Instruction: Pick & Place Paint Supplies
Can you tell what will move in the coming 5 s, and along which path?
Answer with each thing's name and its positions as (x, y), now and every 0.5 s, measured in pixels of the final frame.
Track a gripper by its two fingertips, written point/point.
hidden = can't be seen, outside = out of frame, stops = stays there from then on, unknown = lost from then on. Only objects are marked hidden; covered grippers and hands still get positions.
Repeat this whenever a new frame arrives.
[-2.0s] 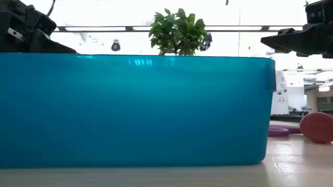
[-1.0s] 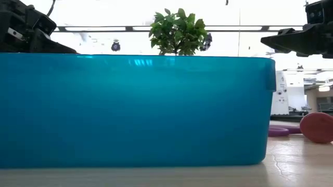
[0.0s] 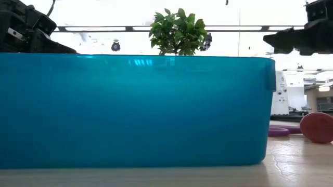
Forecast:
robot's left gripper: (83, 51)/(79, 47) (85, 52)/(81, 48) (87, 28)/(84, 20) (90, 22)/(87, 13) (88, 11)/(85, 3) outside outside outside outside outside outside
robot's right gripper: (277, 34)/(265, 38) outside outside outside outside outside (271, 1)/(275, 15) (282, 39)/(287, 48) (303, 70)/(311, 74) (293, 90)/(301, 90) (296, 108)/(301, 104)

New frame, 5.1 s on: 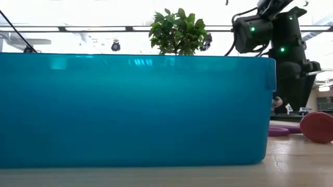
paintbrush with grey handle: hidden hidden hidden hidden hidden hidden hidden hidden hidden (226, 33) (193, 2)
robot's right gripper: (296, 110)/(302, 107) (293, 118)/(300, 116) (293, 127)/(301, 125) (295, 129)/(303, 128) (297, 130)/(304, 129) (299, 130)/(302, 129) (301, 130)/(301, 130) (291, 118)/(291, 118) (246, 67)/(246, 67) (215, 13)/(215, 13) outside

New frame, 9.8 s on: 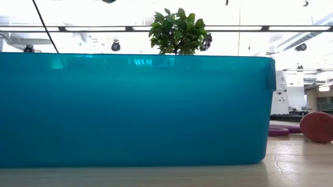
paintbrush with grey handle: hidden (63, 2) (92, 20) (112, 50) hidden hidden hidden hidden hidden hidden hidden
robot's left gripper: outside outside (125, 1)/(125, 0) (134, 48)/(134, 47) (131, 73)/(130, 72) (131, 88)/(129, 86) (135, 76)/(129, 69) (104, 52)/(99, 42) (75, 58)/(74, 53) (76, 69)/(79, 66) (71, 93)/(75, 90)

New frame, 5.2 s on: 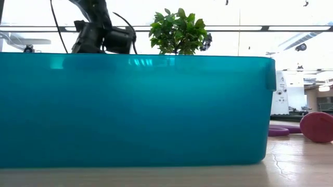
robot's left gripper: (68, 98)/(72, 95) (73, 106)/(76, 104) (72, 111)/(75, 108) (73, 111)/(76, 108) (73, 111)/(76, 108) (74, 112)/(76, 110) (75, 113)/(76, 111) (64, 121)/(66, 119) (65, 121)/(67, 120) (66, 122)/(69, 121) (69, 122)/(69, 122)

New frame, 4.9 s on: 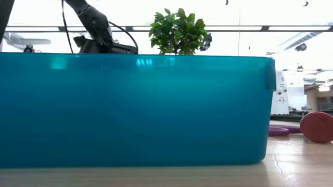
teal paintbrush with gold ferrule: hidden hidden hidden hidden hidden hidden (133, 41) (123, 27) (111, 32) (99, 52) hidden
robot's left gripper: (69, 122)/(69, 122) (70, 122)/(70, 122) (76, 118)/(76, 118) (76, 109)/(77, 109) (76, 102)/(76, 102) (94, 82)/(94, 82) (115, 52)/(115, 51) (95, 26)/(95, 25) (66, 26)/(66, 25) (47, 43)/(47, 42) (49, 46)/(46, 36)

